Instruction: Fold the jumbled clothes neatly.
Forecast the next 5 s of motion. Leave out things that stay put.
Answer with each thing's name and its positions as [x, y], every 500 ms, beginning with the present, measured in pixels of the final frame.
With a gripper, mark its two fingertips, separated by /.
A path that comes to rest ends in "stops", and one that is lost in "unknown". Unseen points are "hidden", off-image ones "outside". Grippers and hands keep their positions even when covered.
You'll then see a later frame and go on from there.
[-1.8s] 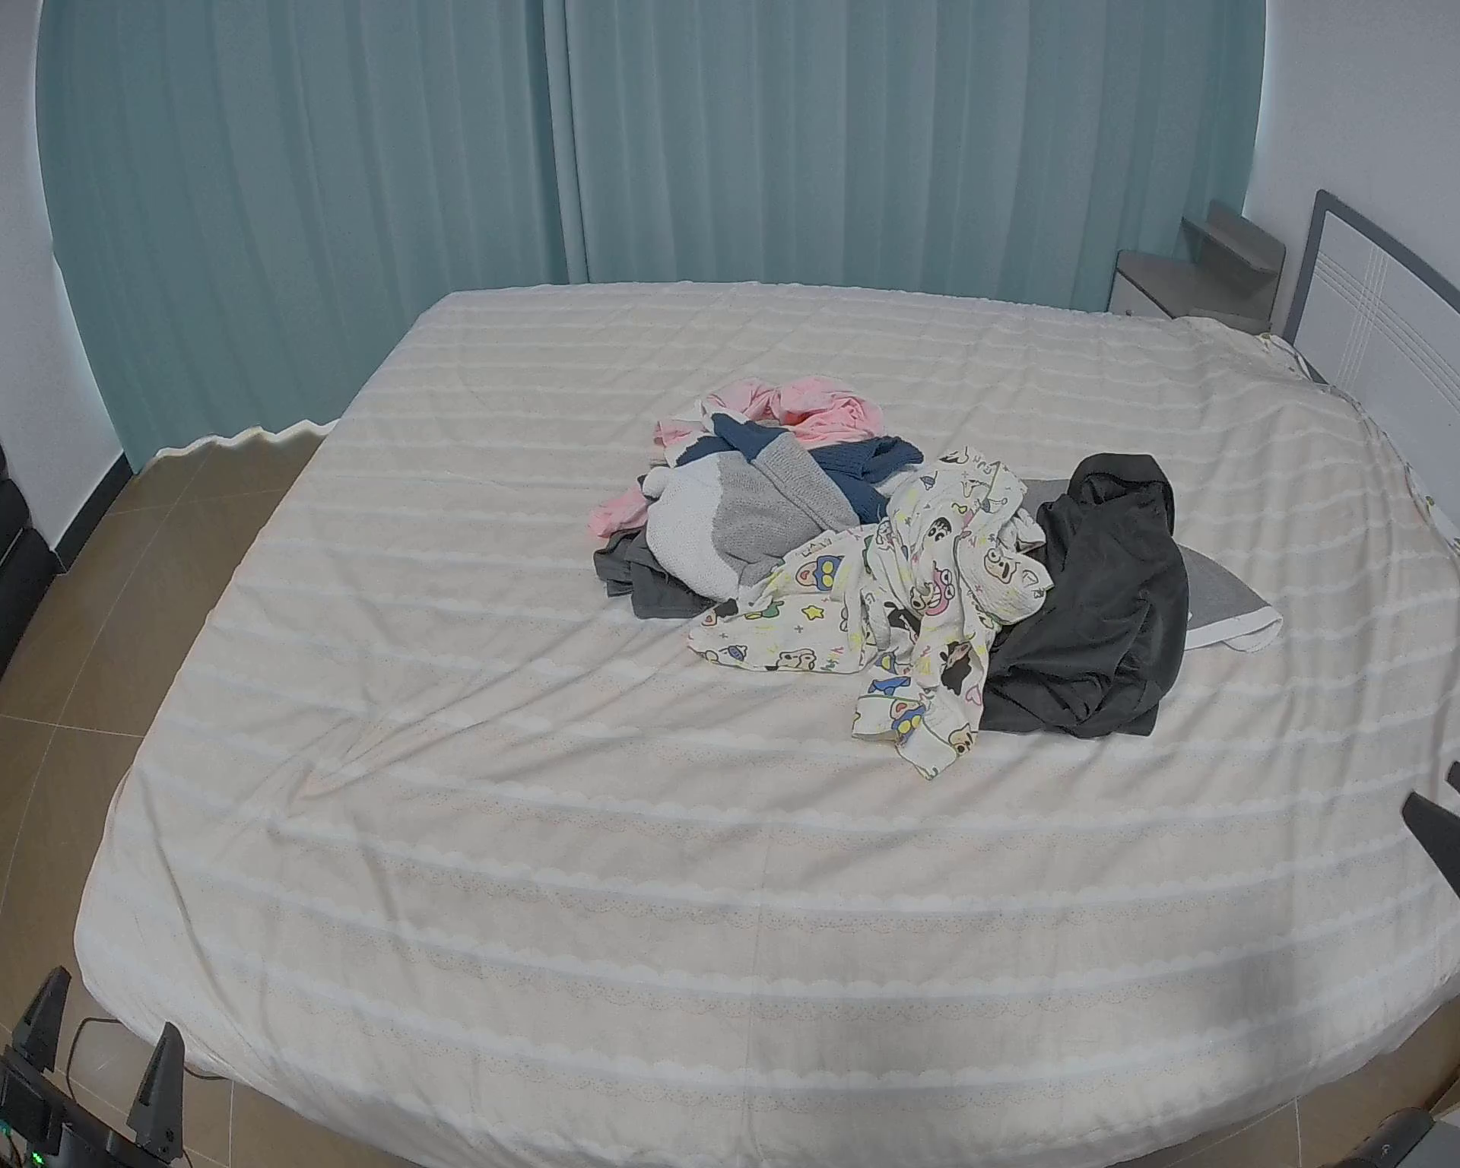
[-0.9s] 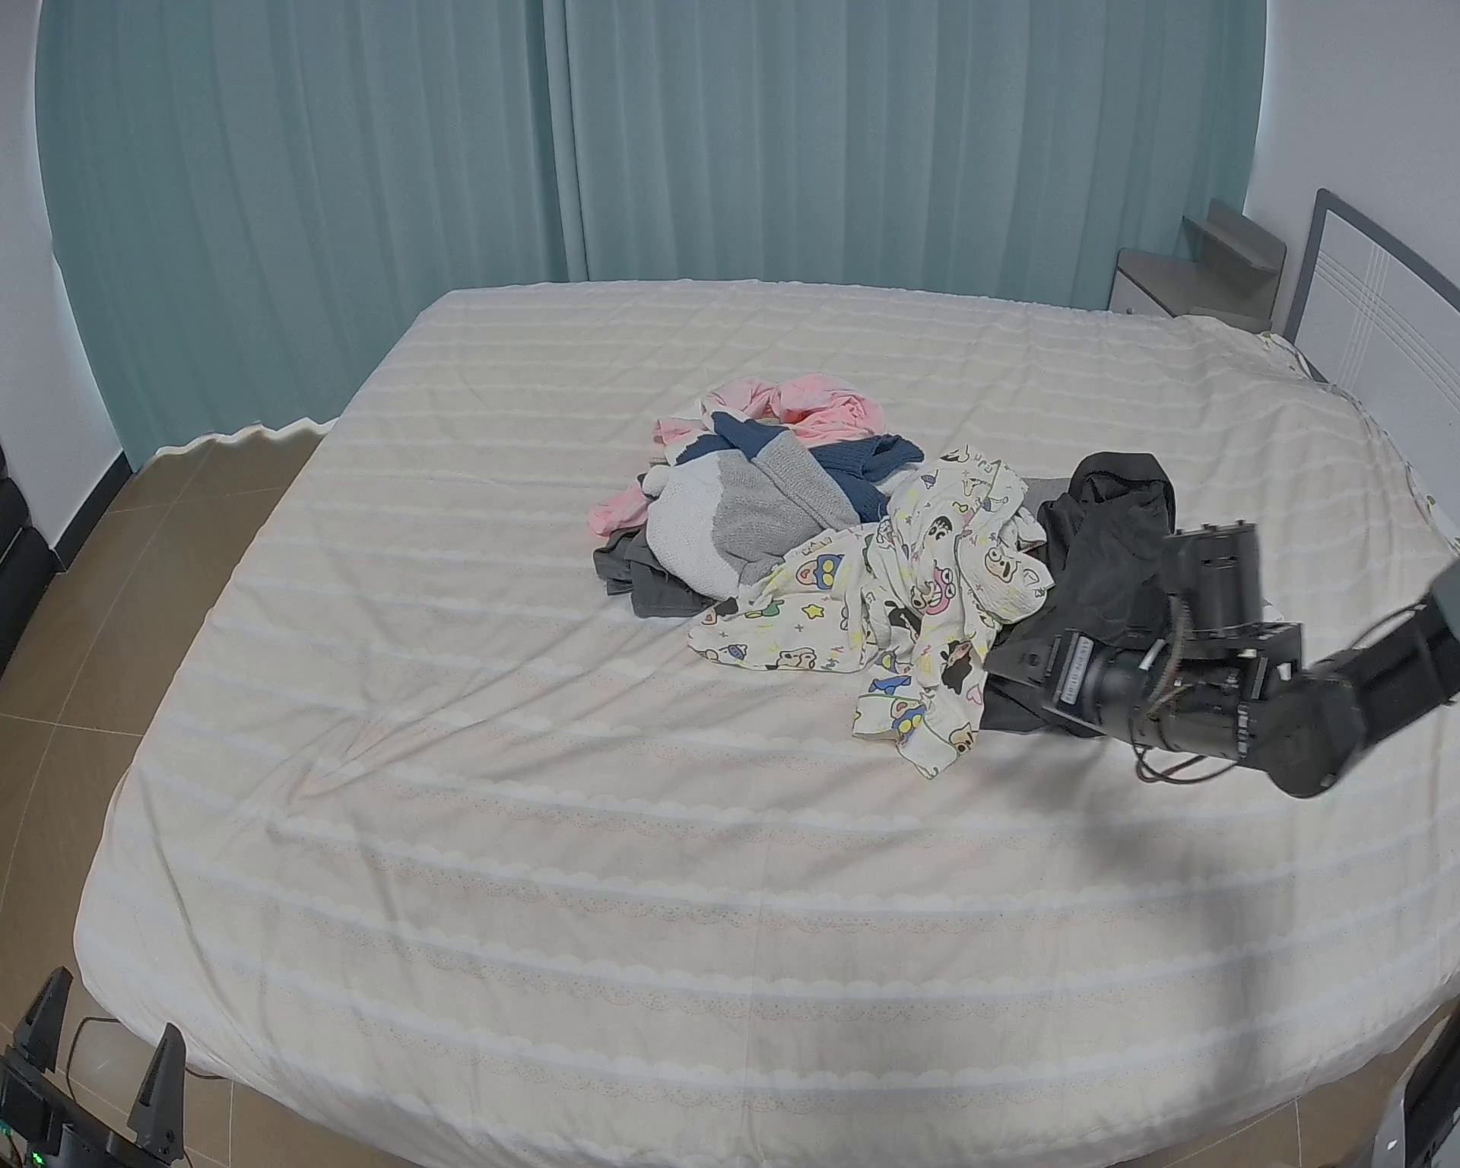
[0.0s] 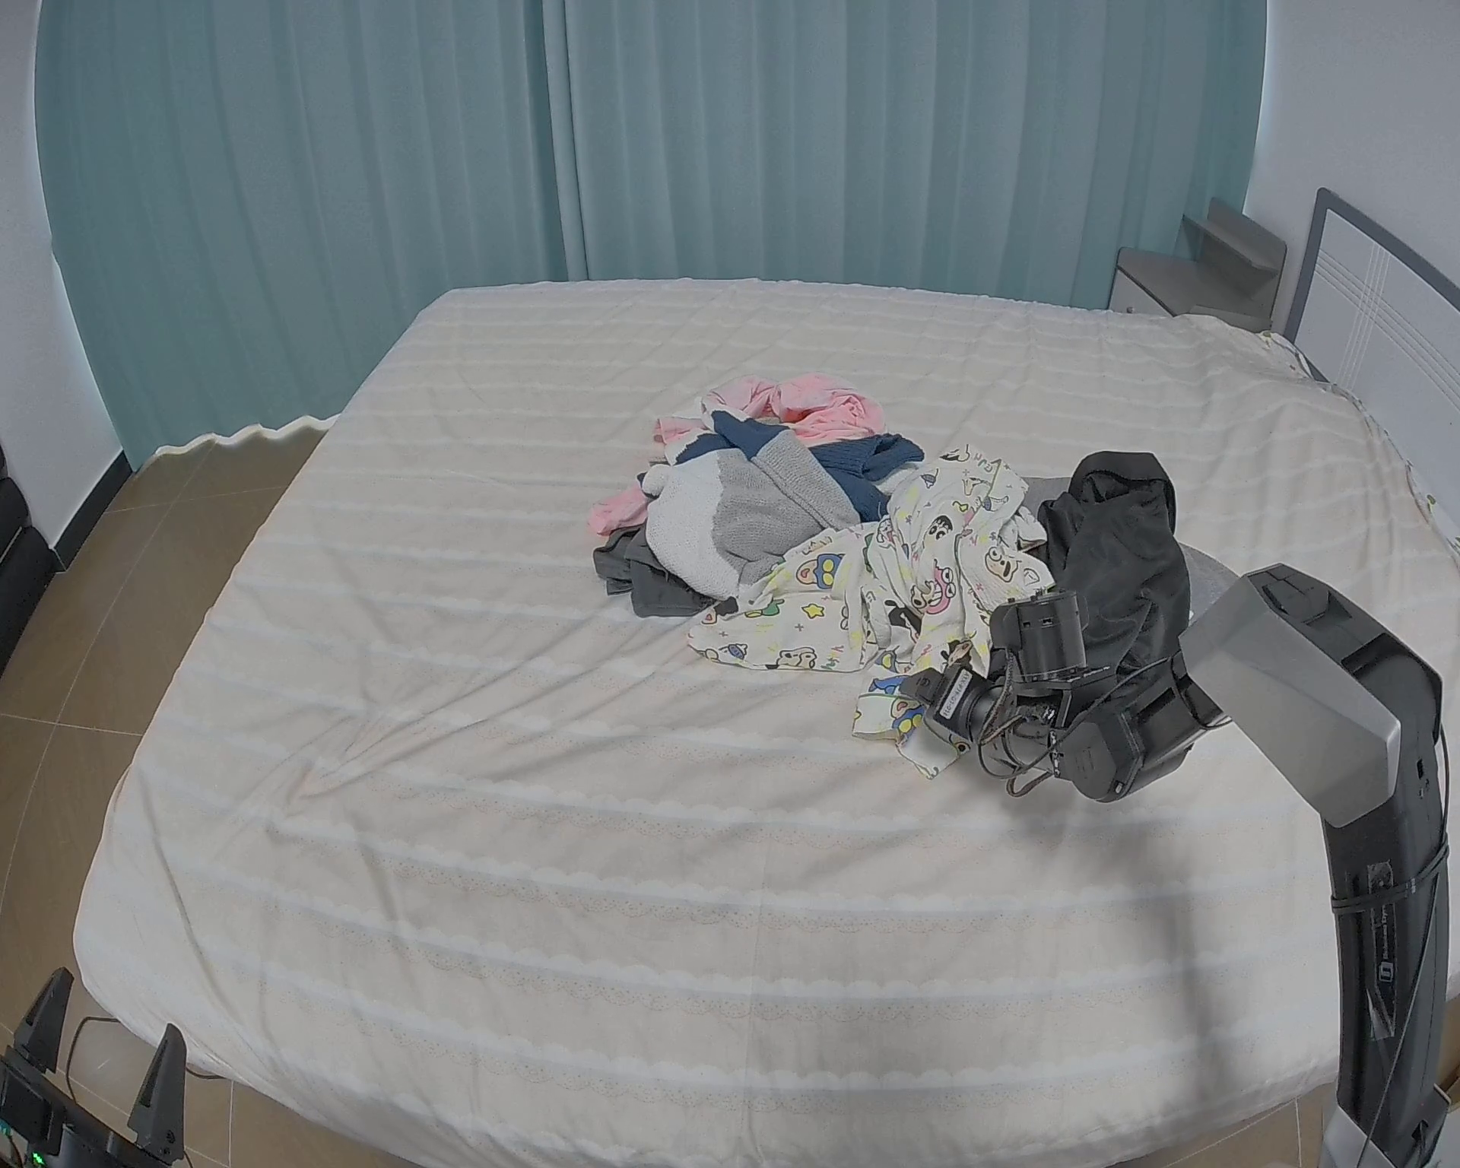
white cartoon-print pajama shirt: [903, 598] [903, 598] [905, 598] [913, 596] [928, 606] [965, 665] [968, 683] [941, 670] [918, 659] stops
robot's left gripper: [67, 980]/[168, 1035] [67, 980]/[168, 1035] [68, 980]/[168, 1035] [67, 980]/[168, 1035] [73, 980]/[179, 1045] [38, 944]/[135, 1028] [124, 940]/[197, 1151] [419, 951]/[486, 1101] [591, 857]/[698, 961] [644, 829]/[765, 891] [677, 837]/[800, 887]
robot's right gripper: [906, 675]/[980, 723] [877, 668]/[952, 714] [904, 700]/[908, 703] [931, 710]/[935, 713] [981, 633]/[986, 637] [1102, 479]/[1105, 483] [1095, 421]/[1098, 426] [998, 349]/[1003, 355] [947, 307]/[952, 314] [942, 279]/[947, 287] [939, 295]/[945, 303]

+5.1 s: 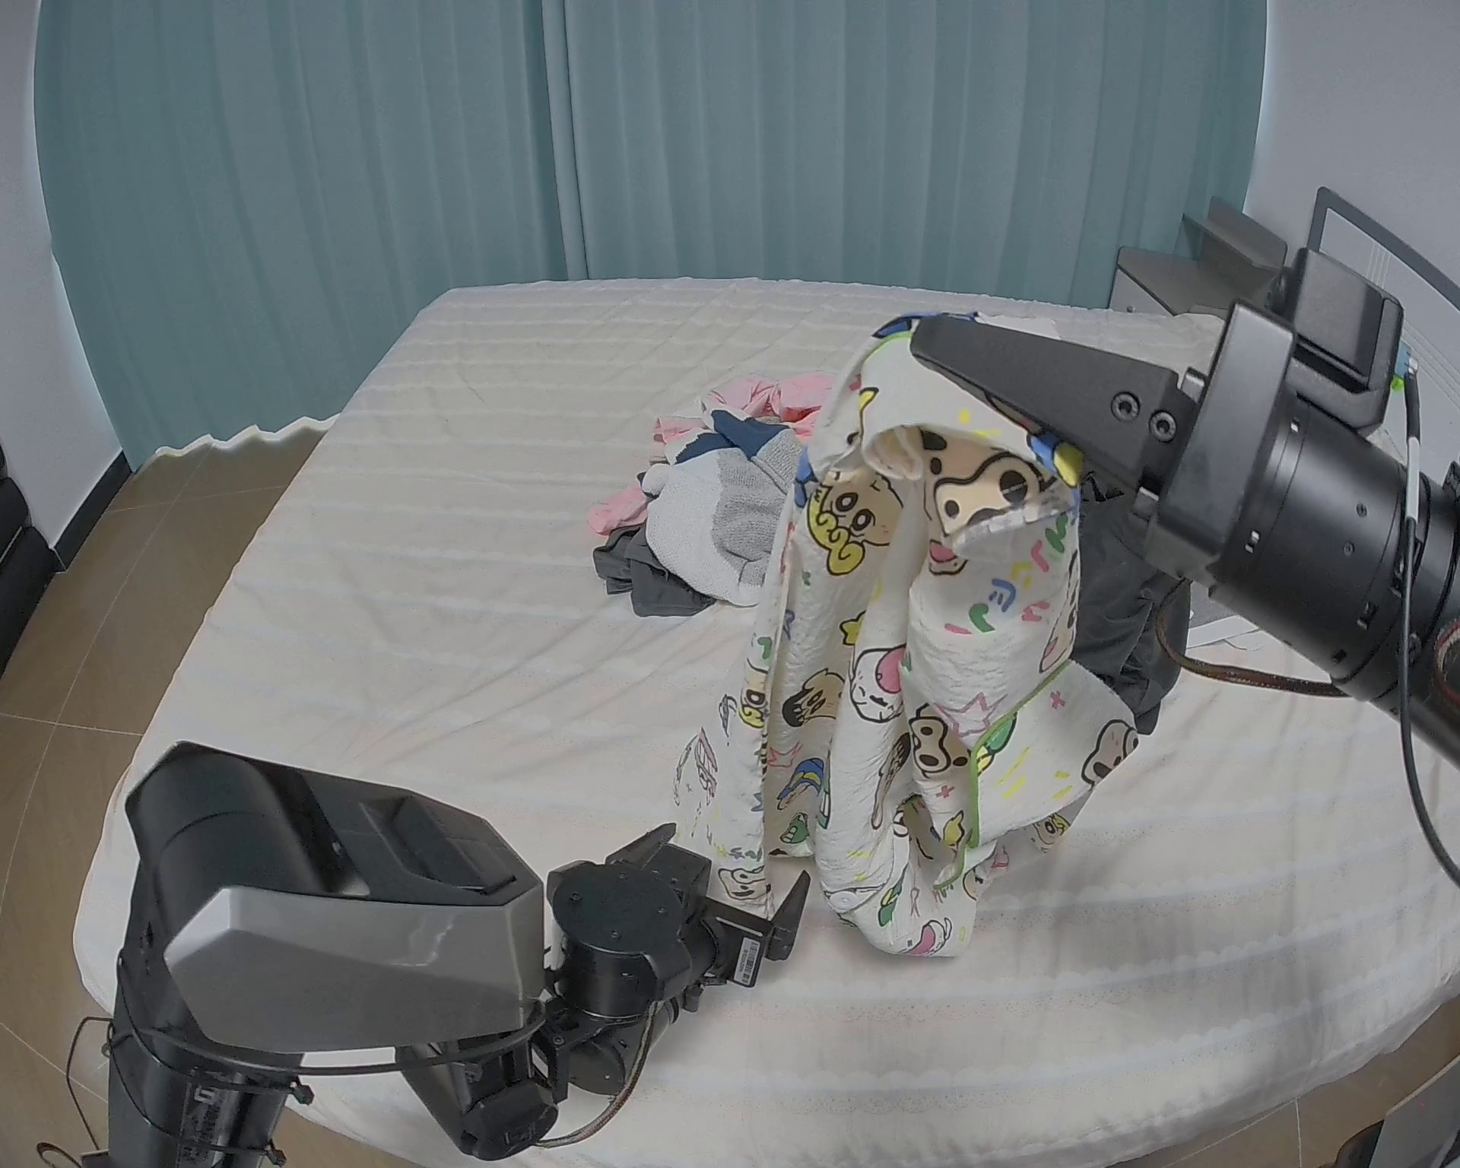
white cartoon-print pajama shirt: [915, 657] [915, 668] [970, 719] [894, 671] [805, 548] [763, 542] [754, 580] [744, 614] [738, 608] stops
robot's left gripper: [669, 826]/[794, 870] [704, 850]/[729, 858] [636, 827]/[642, 828] [441, 614]/[448, 614] [202, 365]/[207, 362] [89, 317]/[93, 313] [82, 360]/[86, 357] [79, 394]/[83, 392] [74, 394]/[78, 392] [59, 396]/[64, 393] [61, 410]/[65, 407]
robot's right gripper: [939, 296]/[944, 304] [945, 314]/[950, 321] [1104, 387]/[1107, 392] [1270, 370]/[1273, 376] [1365, 249]/[1365, 256] [1381, 319]/[1381, 325] [1384, 332]/[1384, 338] [1373, 358]/[1372, 364] [1367, 365]/[1366, 371] stops

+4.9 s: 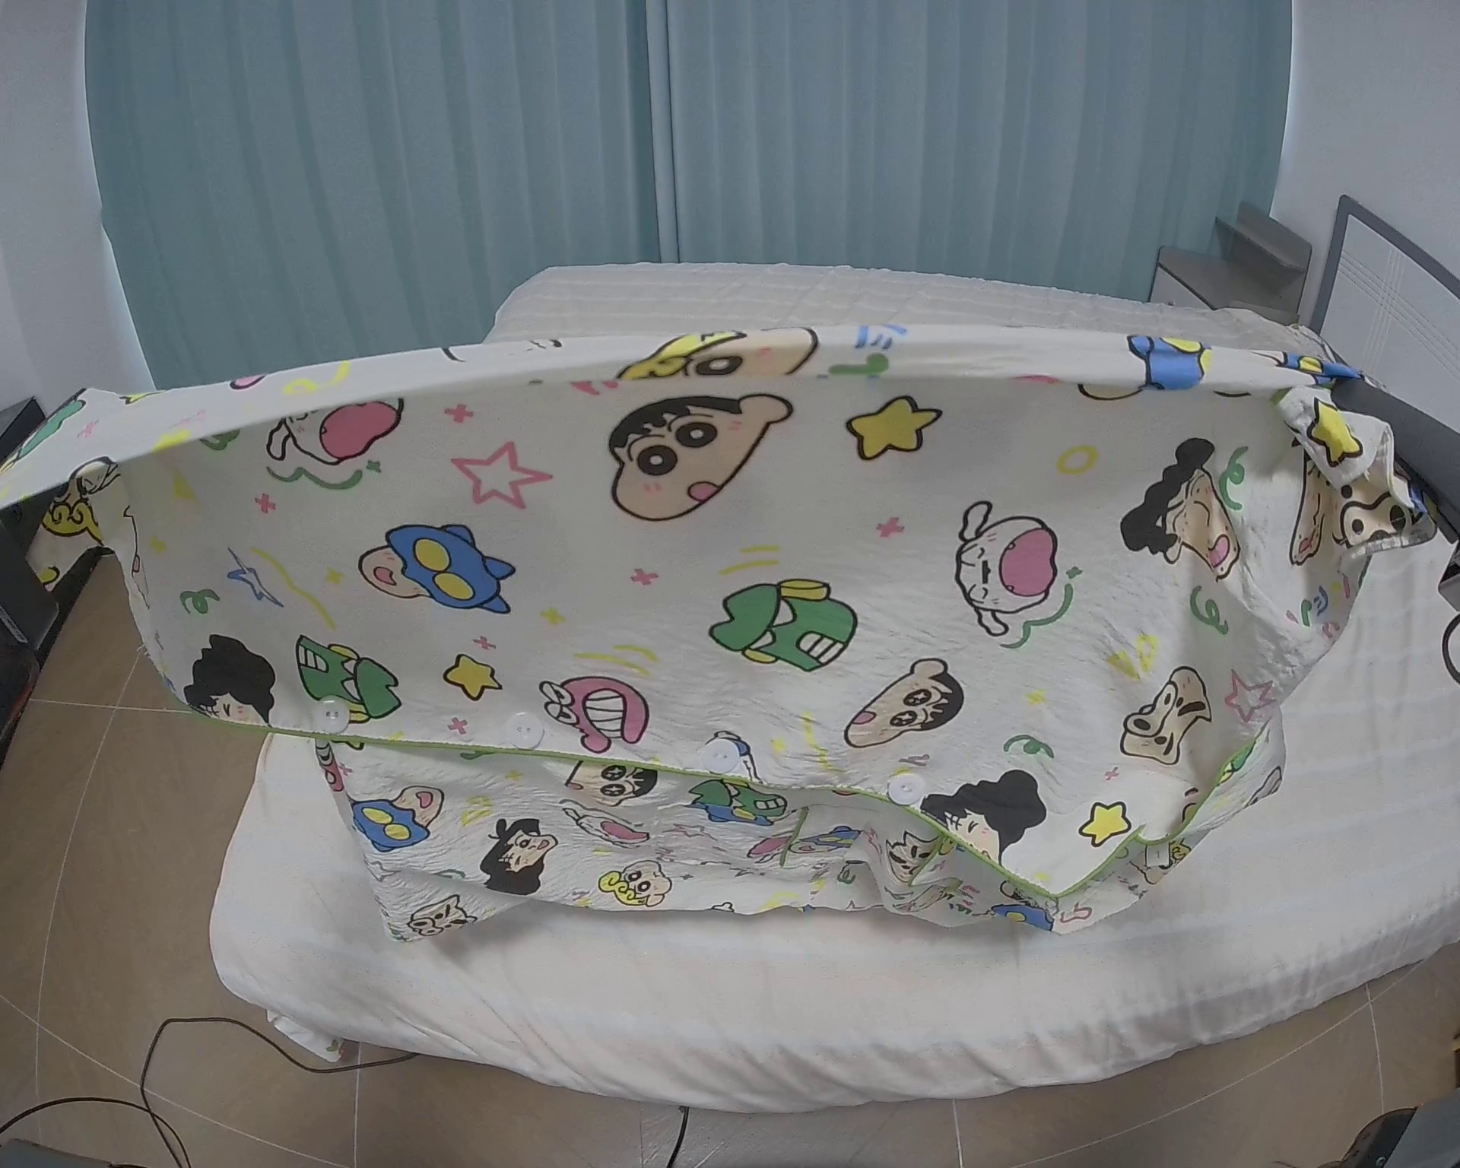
white cartoon-print pajama shirt: [730, 614] [739, 605] [751, 639] [763, 673] [776, 707] [805, 748] [811, 769] [803, 784] [796, 821] [788, 840] [778, 854]
robot's left gripper: [61, 409]/[65, 406] [60, 417]/[64, 414] [63, 444]/[67, 442] [53, 449]/[57, 447] [82, 518]/[87, 517] [185, 597]/[190, 596] [271, 621]/[277, 621] [317, 593]/[323, 592] [368, 566]/[374, 565] [404, 612]/[410, 611] [437, 618]/[442, 617]
robot's right gripper: [1357, 364]/[1357, 369] [1384, 350]/[1383, 356] [1424, 348]/[1421, 353] [1454, 336]/[1451, 342] [1440, 368]/[1437, 373] [1342, 483]/[1341, 486] [1255, 507]/[1257, 511] [1174, 481]/[1178, 485] [1112, 490]/[1116, 493] [1052, 511]/[1056, 514] [1006, 539]/[1010, 541]

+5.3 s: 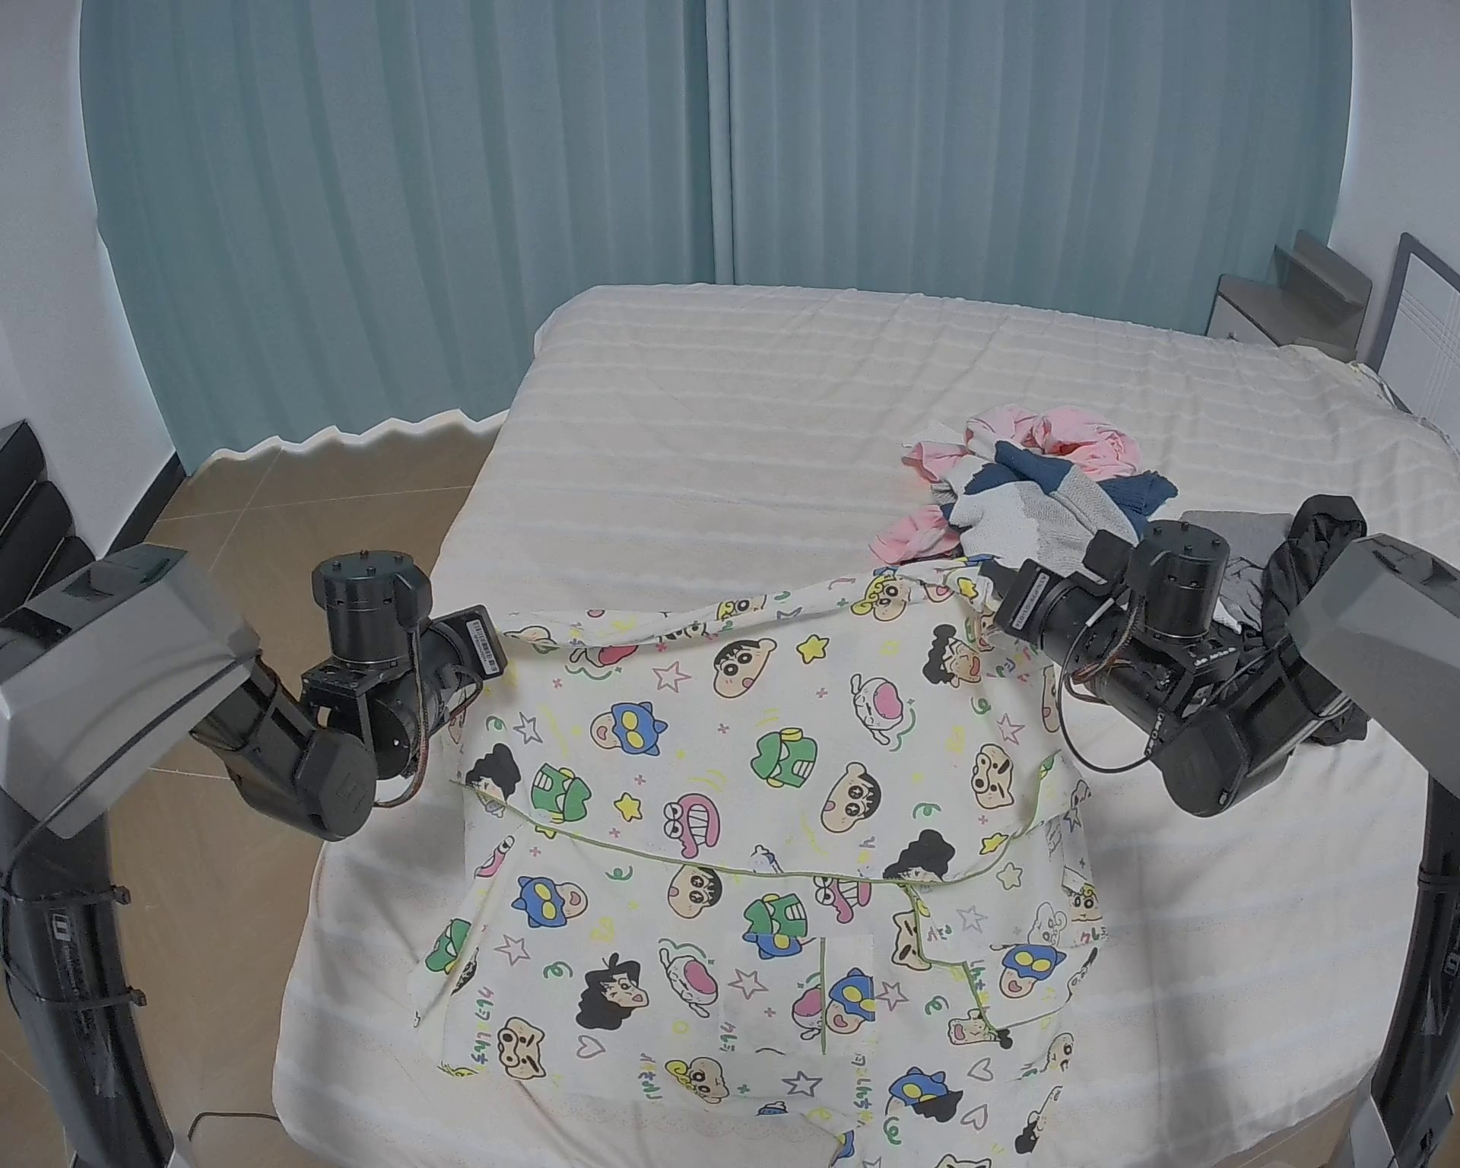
white cartoon-print pajama shirt: [771, 858] [762, 862] [760, 865] [748, 869] stops
robot's left gripper: [452, 616]/[456, 615] [474, 605]/[485, 601] [398, 605]/[481, 568] [359, 595]/[439, 558] [354, 631]/[433, 593] [344, 706]/[420, 656] [322, 814]/[379, 735] [310, 798]/[361, 718] stops
robot's right gripper: [987, 556]/[991, 558] [956, 590]/[966, 594] [950, 539]/[1019, 576] [993, 539]/[1045, 603] [942, 556]/[994, 627] [898, 598]/[953, 674] [844, 660]/[904, 734] [829, 613]/[885, 687] [822, 525]/[874, 600] [854, 528]/[908, 602] [860, 602]/[924, 671]

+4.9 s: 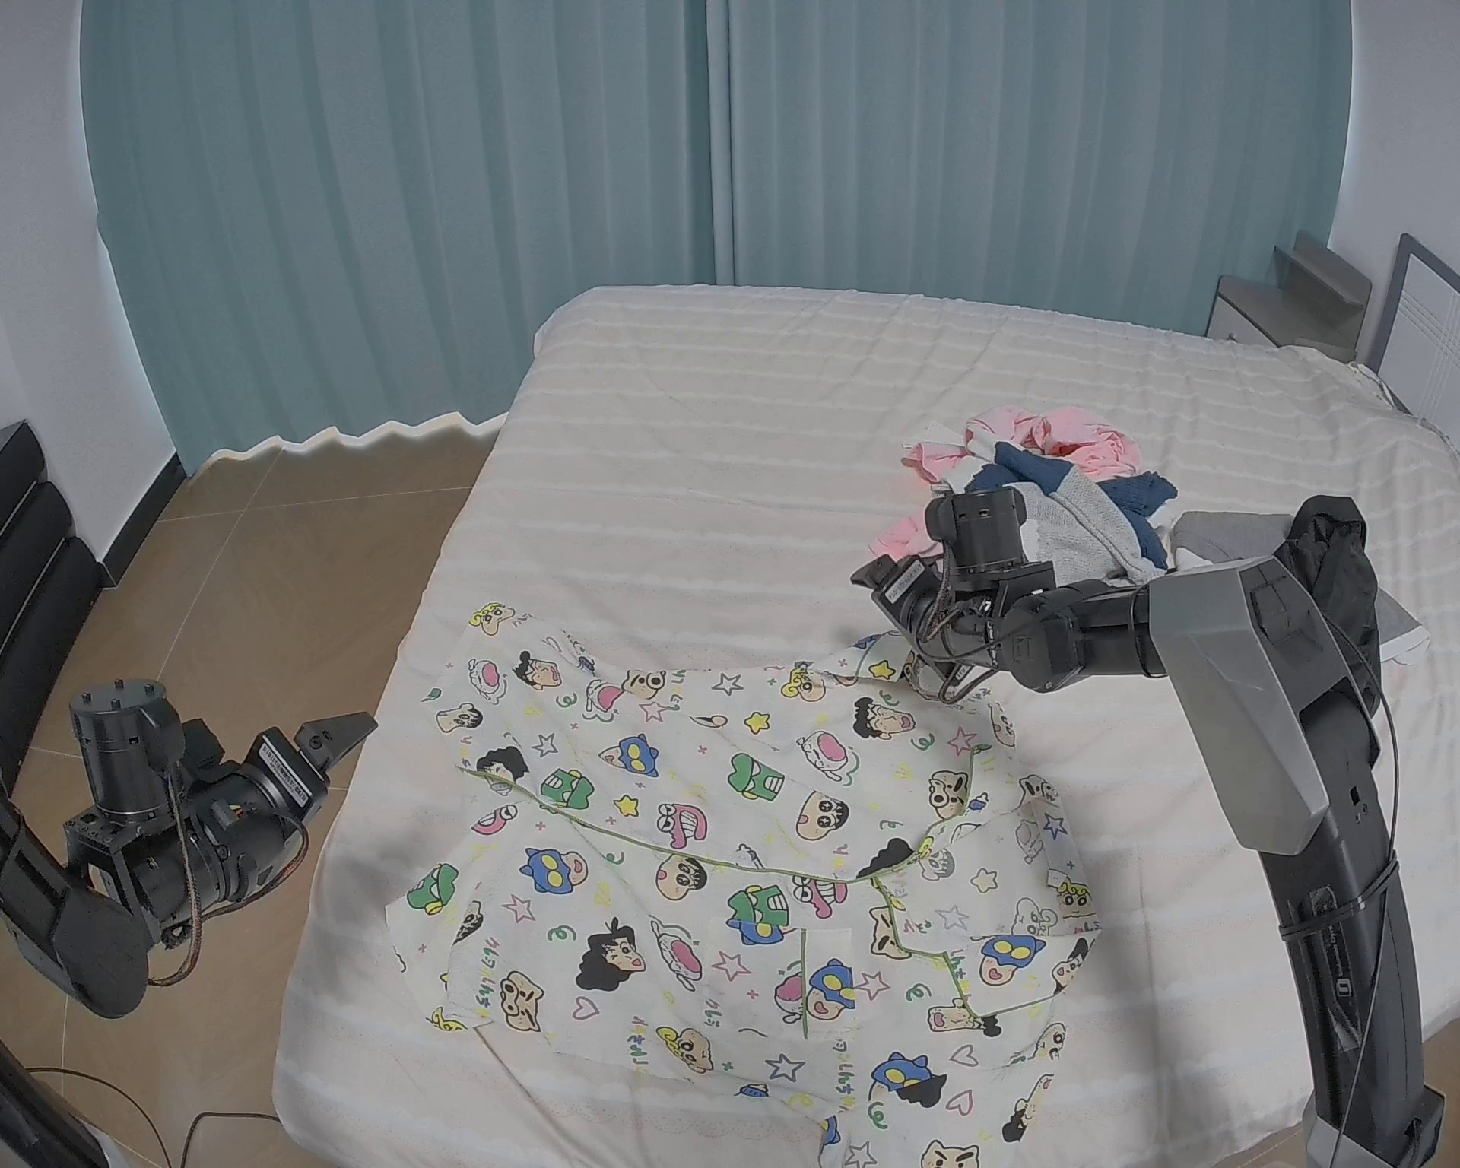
robot's left gripper: [309, 800]/[360, 721] [312, 776]/[356, 705] [334, 845]/[392, 796] [368, 908]/[433, 871] [376, 945]/[449, 926] [377, 966]/[452, 947] [412, 957]/[415, 956] [386, 941]/[390, 939] [327, 887]/[331, 887] [304, 862]/[308, 862] [330, 875]/[333, 874]
robot's right gripper: [858, 569]/[919, 641] [881, 642]/[954, 710] [908, 600]/[1019, 676] [1272, 616]/[1394, 704] outside outside outside outside [1444, 921]/outside [1391, 961]/[1421, 937] [1309, 965]/[1348, 952]

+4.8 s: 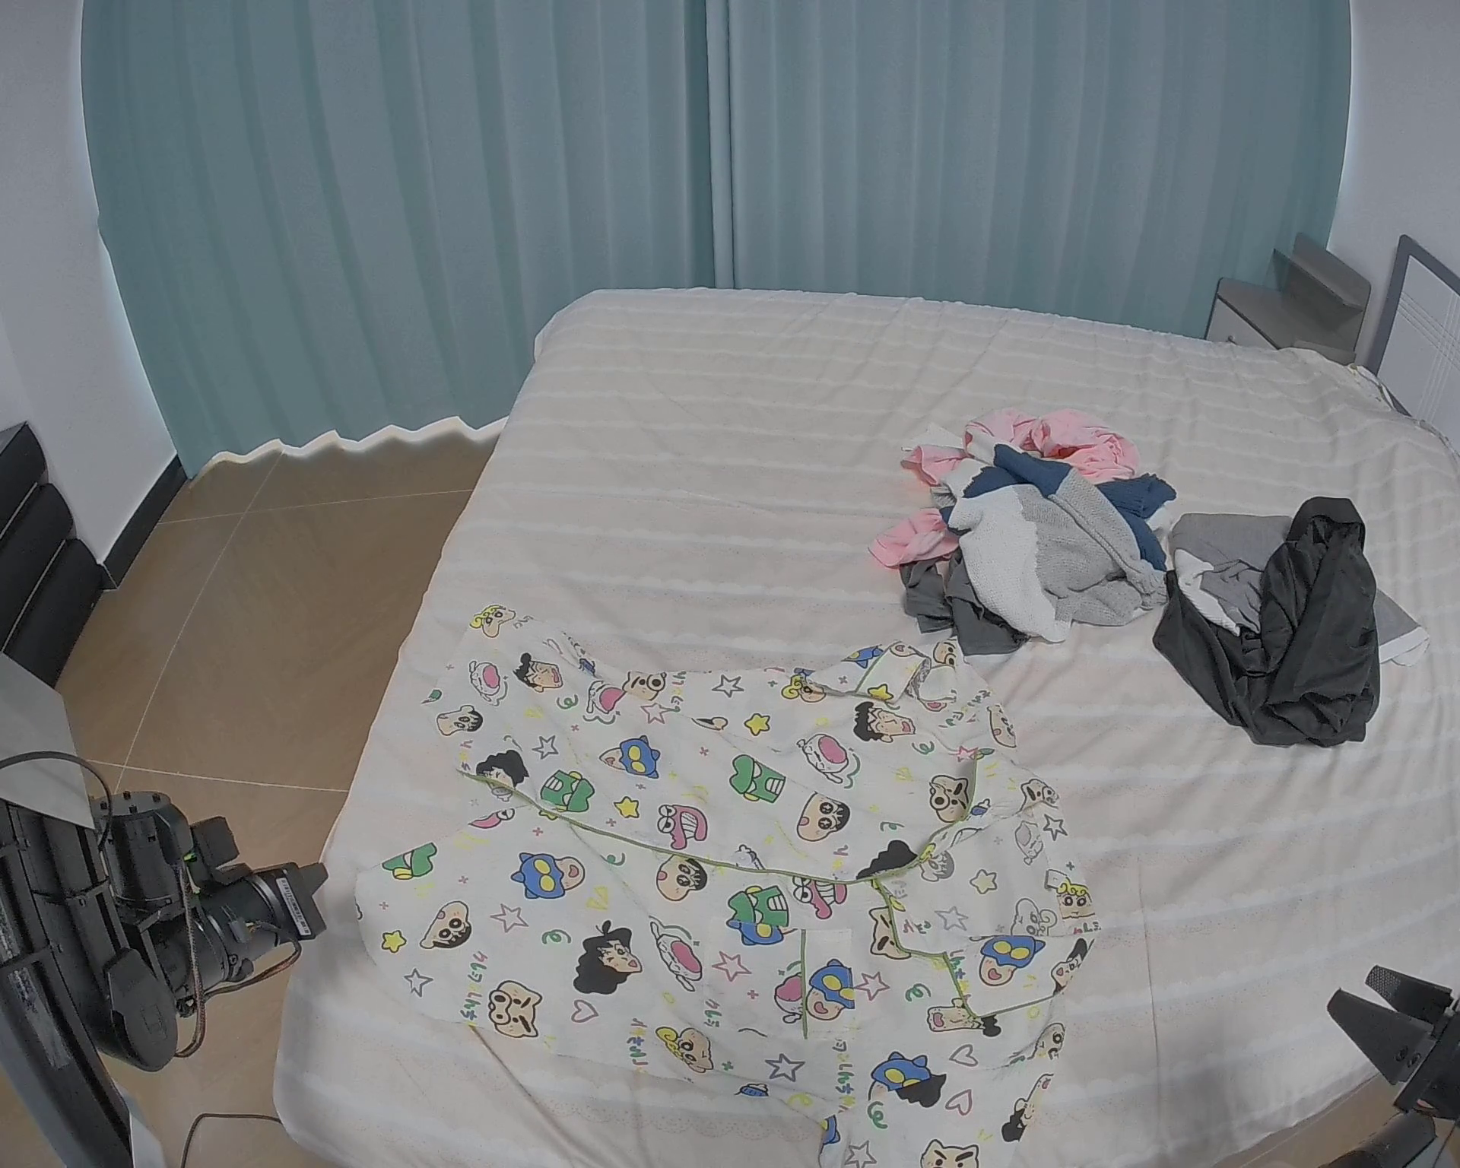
white cartoon-print pajama shirt: [739, 878] [739, 878] [739, 878] [739, 878] [739, 878] [739, 878] [739, 878] [739, 878] [742, 877] [760, 877] [790, 876]
robot's left gripper: [313, 869]/[316, 868] [344, 891]/[346, 889] [352, 916]/[353, 914] [358, 933]/[360, 931] stops
robot's right gripper: [1341, 983]/[1376, 961] [1246, 944]/[1297, 951] [1151, 855]/[1214, 889] [1069, 791]/[1130, 834] [1022, 822]/[1087, 860] [1029, 817]/[1093, 853] [1016, 810]/[1079, 850] [1017, 821]/[1054, 844] [1054, 819]/[1057, 821] [1108, 804]/[1111, 806] [1153, 790]/[1156, 791]

